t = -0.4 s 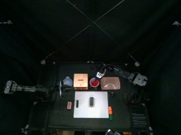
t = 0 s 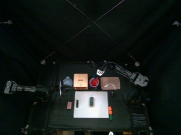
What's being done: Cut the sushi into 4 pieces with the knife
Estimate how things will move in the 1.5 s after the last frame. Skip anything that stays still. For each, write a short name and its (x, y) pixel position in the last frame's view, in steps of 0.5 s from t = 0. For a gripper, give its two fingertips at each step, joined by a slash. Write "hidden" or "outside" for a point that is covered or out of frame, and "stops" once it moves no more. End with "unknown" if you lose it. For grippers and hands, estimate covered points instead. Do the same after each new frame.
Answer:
red plastic knife: (96, 79) (93, 83) (91, 89) (91, 92)
robot's left gripper: (72, 86)/(73, 89) (72, 84)/(72, 87) (74, 84)/(74, 90) (81, 88)/(81, 95)
robot's right gripper: (98, 78)/(98, 78) (97, 81)/(97, 81) (98, 90)/(98, 90) (97, 93)/(97, 93)

